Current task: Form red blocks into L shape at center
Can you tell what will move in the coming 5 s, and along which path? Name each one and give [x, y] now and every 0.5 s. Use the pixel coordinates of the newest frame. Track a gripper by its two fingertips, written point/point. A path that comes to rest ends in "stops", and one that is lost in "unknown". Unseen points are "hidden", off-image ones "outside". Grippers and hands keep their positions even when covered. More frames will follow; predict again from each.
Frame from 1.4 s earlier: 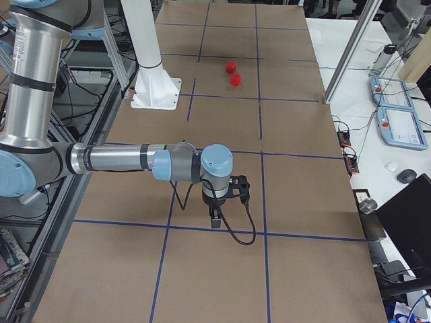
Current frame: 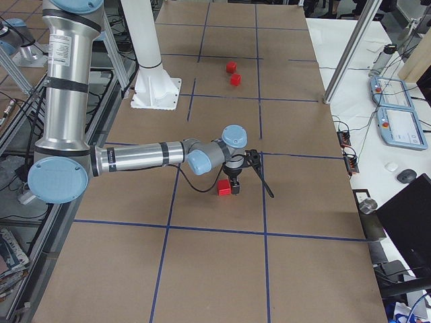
red cube block: [224, 187] [224, 187] [224, 187] [224, 187] [228, 158] [232, 127] [234, 101] [230, 94] stops
robot's right gripper: [229, 175]/[233, 193] [226, 174]/[230, 191] [221, 180]/[225, 197] [219, 182]/[223, 197] [231, 165]/[234, 174] [238, 125]/[239, 133] [233, 99]/[232, 106] [228, 93]/[227, 99] stops

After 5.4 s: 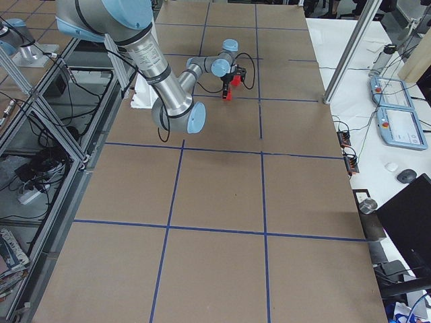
robot's left gripper: outside/[227, 4] outside/[227, 4] outside/[227, 4] outside/[230, 3] outside/[242, 1] outside/[244, 0] [250, 9]/[243, 13] [245, 33]/[239, 38] [240, 55]/[236, 61] [240, 65]/[236, 71] [236, 74]/[233, 81]
robot's right gripper: [225, 94]/[224, 99] [226, 88]/[225, 98] [235, 79]/[234, 89] [252, 93]/[253, 104] [264, 129]/[270, 143] [240, 174]/[249, 192] [208, 196]/[213, 218] stops

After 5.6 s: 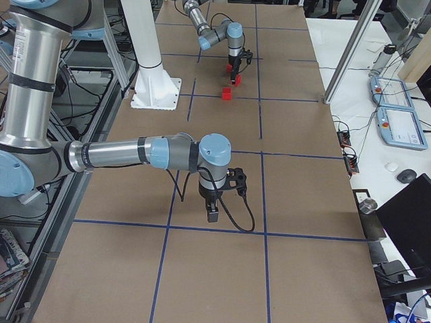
red cube block: [235, 79] [235, 81] [238, 81] [240, 88] [240, 91] [239, 92] [237, 93] stops
robot's left gripper: [235, 79]/[233, 87] [235, 83]/[233, 88] [237, 84]/[236, 89] [240, 91]/[240, 97] [236, 94]/[236, 100] stops

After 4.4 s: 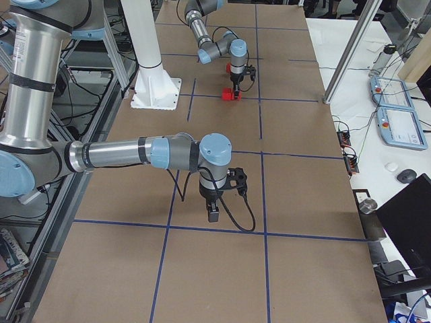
robot's left gripper: [234, 95]/[235, 101] [234, 96]/[234, 102] [233, 96]/[234, 102] [233, 96]/[234, 102] [234, 95]/[234, 102] [239, 86]/[239, 96] [240, 66]/[240, 75] [235, 57]/[233, 65] [234, 59]/[231, 67] [232, 63]/[228, 71] [231, 64]/[227, 71]

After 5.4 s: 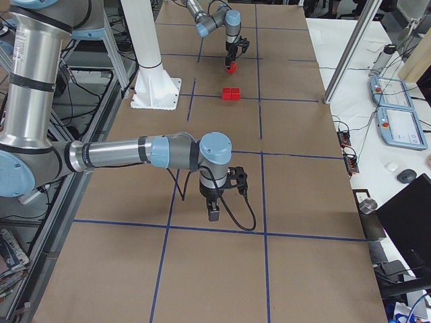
red cube block: [231, 67] [231, 67] [231, 67] [231, 67] [234, 63] [237, 58] [238, 64] [238, 72] [238, 78] [237, 81] [235, 84]
robot's left gripper: [232, 64]/[227, 72] [232, 65]/[228, 73] [232, 67]/[228, 74] [232, 68]/[228, 74] [234, 68]/[231, 73] [236, 61]/[238, 65] [237, 65]/[245, 66] [238, 74]/[247, 73] [232, 82]/[240, 82] [230, 86]/[239, 86] [229, 88]/[237, 87]

